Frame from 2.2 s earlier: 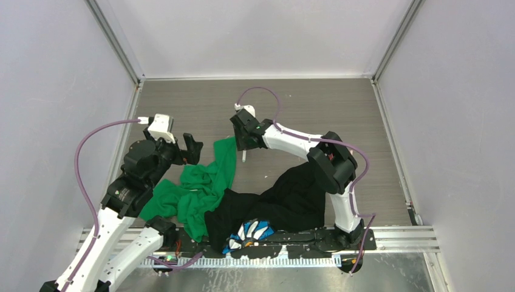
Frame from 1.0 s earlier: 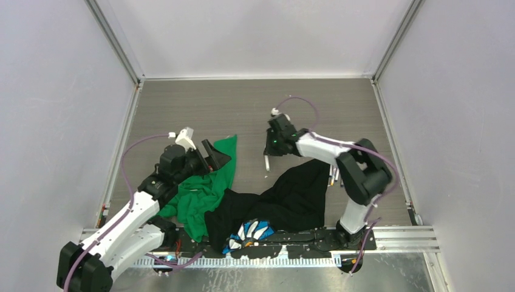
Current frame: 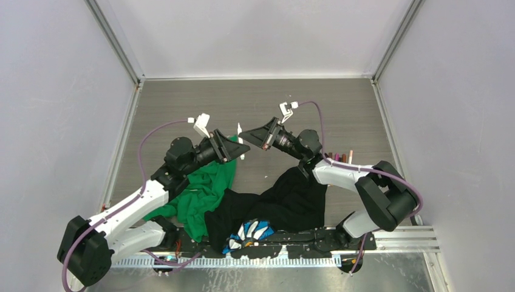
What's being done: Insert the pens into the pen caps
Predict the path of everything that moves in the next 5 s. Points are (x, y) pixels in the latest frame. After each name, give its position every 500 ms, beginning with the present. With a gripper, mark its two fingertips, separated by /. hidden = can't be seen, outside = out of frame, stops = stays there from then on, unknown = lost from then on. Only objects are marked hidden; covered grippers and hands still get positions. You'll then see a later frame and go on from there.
white pen: (241, 141) (241, 145) (218, 133) (203, 138) (201, 141) (201, 141) (201, 141) (201, 141) (209, 138) (221, 137) (240, 143)
teal pen cap: hidden hidden (303, 143) hidden hidden hidden (301, 140) (300, 139) (295, 135) (284, 128) (265, 120)
robot's left gripper: (245, 147)/(248, 146) (248, 147)/(248, 147) (226, 137)/(226, 137) (207, 144)/(208, 144) (206, 143)/(207, 144) (206, 143)/(207, 144) (205, 143)/(207, 143) (205, 143)/(206, 143) (205, 143)/(206, 143) (228, 138)/(229, 138) (251, 151)/(251, 152)
robot's right gripper: (240, 133)/(240, 134) (241, 137)/(242, 137) (272, 122)/(284, 123) (293, 148)/(305, 150) (291, 146)/(303, 148) (294, 142)/(306, 144) (293, 135)/(304, 137) (298, 136)/(304, 136) (300, 136)/(303, 136) (283, 116)/(285, 116) (262, 121)/(262, 120)

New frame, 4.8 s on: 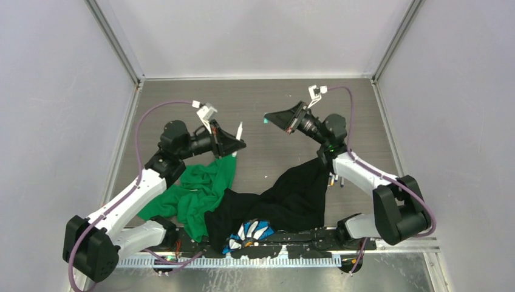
white pen: (237, 140) (247, 149) (249, 150) (249, 150) (249, 150) (246, 152) (243, 154) (242, 156) (241, 159) (238, 157) (236, 151)
teal pen cap: (266, 119) (265, 123) (257, 130) (256, 131) (254, 133) (251, 135) (248, 137) (247, 139) (246, 141) (243, 139) (241, 134)
robot's left gripper: (245, 143)/(245, 143) (253, 153)/(254, 154) (256, 155)/(256, 156) (256, 155)/(256, 156) (255, 153)/(255, 154) (252, 153)/(252, 153) (249, 153)/(249, 154) (248, 158)/(249, 159) (248, 161)/(248, 162) (245, 160)/(245, 160) (244, 154)/(244, 155)
robot's right gripper: (266, 114)/(267, 114) (266, 118)/(266, 117) (258, 124)/(258, 123) (256, 126)/(256, 125) (254, 129)/(253, 128) (250, 131)/(250, 130) (246, 132)/(247, 131) (246, 137)/(247, 135) (246, 139)/(246, 138) (243, 138)/(243, 137) (240, 148)/(244, 145)

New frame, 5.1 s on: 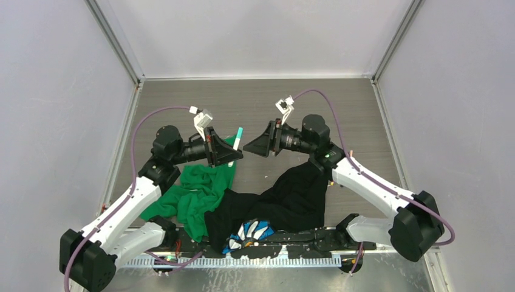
white pen: (235, 149) (235, 152) (237, 156) (237, 156) (237, 158) (237, 160) (237, 162) stops
teal pen cap: (240, 132) (241, 137) (242, 140) (243, 142) (243, 143) (244, 144) (244, 147) stops
robot's left gripper: (242, 153)/(243, 154) (242, 157)/(242, 158) (243, 160)/(243, 161) (244, 161)/(244, 162) (244, 163)/(244, 164) (244, 164)/(245, 165) (244, 165)/(244, 166) stops
robot's right gripper: (245, 145)/(252, 142) (257, 134)/(262, 128) (243, 137)/(246, 130) (239, 137)/(241, 133) (240, 139)/(240, 138) (240, 140)/(241, 138) (240, 142)/(240, 141) (240, 144)/(240, 143) stops

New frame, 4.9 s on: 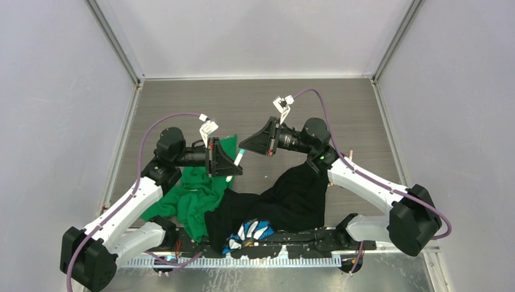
white pen: (236, 165) (234, 166) (234, 168) (233, 170) (228, 169) (228, 169) (230, 172) (228, 177) (228, 178) (230, 182) (233, 167)
teal pen cap: (242, 149) (241, 151) (237, 151) (234, 153) (239, 159) (241, 159) (242, 160) (241, 165) (240, 165) (235, 166) (236, 153)
robot's left gripper: (242, 168)/(242, 168) (242, 169)/(242, 170) (241, 170)/(241, 171) (240, 170)/(240, 171) (235, 169)/(235, 170) (235, 170)/(236, 171) (238, 171)/(238, 172) (238, 176)/(238, 177) (237, 177)/(237, 178) (236, 184)/(237, 185) (238, 178)/(239, 180)
robot's right gripper: (239, 147)/(239, 146) (237, 150)/(238, 149) (233, 151)/(234, 150) (228, 155)/(229, 153) (238, 155)/(239, 154) (239, 155)/(240, 154) (240, 156)/(241, 155) (239, 162)/(239, 161) (236, 161)/(237, 160) (229, 168)/(230, 168) (234, 174)/(238, 171)

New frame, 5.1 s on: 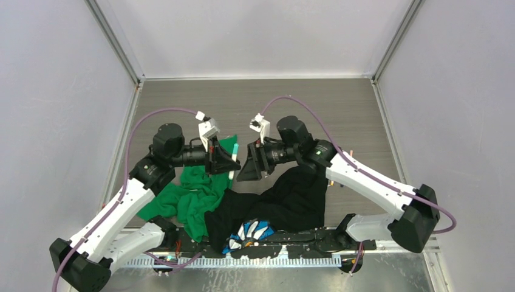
white pen: (233, 163) (234, 156) (234, 156) (234, 156) (234, 156) (235, 155) (237, 150) (240, 150) (241, 155) stops
teal pen cap: (236, 149) (235, 142) (235, 142) (235, 142) (235, 142) (235, 141) (240, 136) (244, 134) (245, 138) stops
robot's left gripper: (240, 164)/(241, 166) (241, 156)/(242, 158) (242, 157)/(243, 158) (242, 157)/(243, 159) (242, 157)/(243, 159) (242, 158)/(243, 159) (238, 156)/(244, 166) (241, 153)/(244, 160) (242, 156)/(244, 160) (242, 158)/(243, 160) (244, 159)/(244, 161)
robot's right gripper: (238, 176)/(247, 169) (244, 148)/(252, 138) (230, 153)/(237, 145) (228, 149)/(239, 141) (231, 145)/(239, 138) (231, 146)/(233, 144) (236, 137)/(238, 135) (238, 141)/(239, 139) stops

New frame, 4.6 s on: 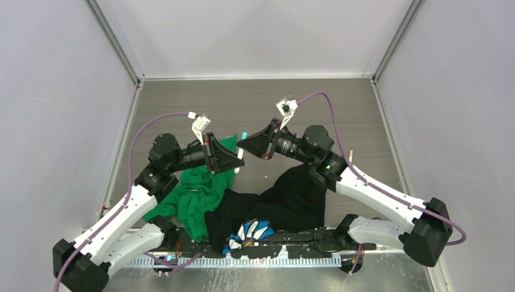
white pen: (241, 155) (240, 156) (239, 158) (238, 160) (238, 160) (238, 161) (238, 165) (239, 170) (238, 175) (236, 177) (235, 180)
teal pen cap: (244, 138) (244, 141) (244, 143) (245, 146) (245, 147) (244, 148) (244, 152) (245, 156) (243, 160) (242, 163) (240, 167)
robot's left gripper: (243, 158)/(244, 161) (243, 159)/(244, 161) (239, 156)/(240, 157) (238, 165)/(239, 167) (239, 166)/(240, 168) (239, 166)/(240, 168) (240, 171)/(241, 172) (243, 173)/(243, 174) (242, 178)/(242, 179) (238, 181)/(239, 183) (237, 182)/(237, 184)
robot's right gripper: (238, 142)/(239, 140) (238, 142)/(240, 141) (251, 142)/(261, 134) (247, 137)/(253, 132) (245, 140)/(249, 137) (242, 144)/(244, 142) (242, 148)/(242, 146) (244, 151)/(244, 149) (241, 156)/(241, 155) (239, 162)/(240, 161) (238, 164)/(239, 162)

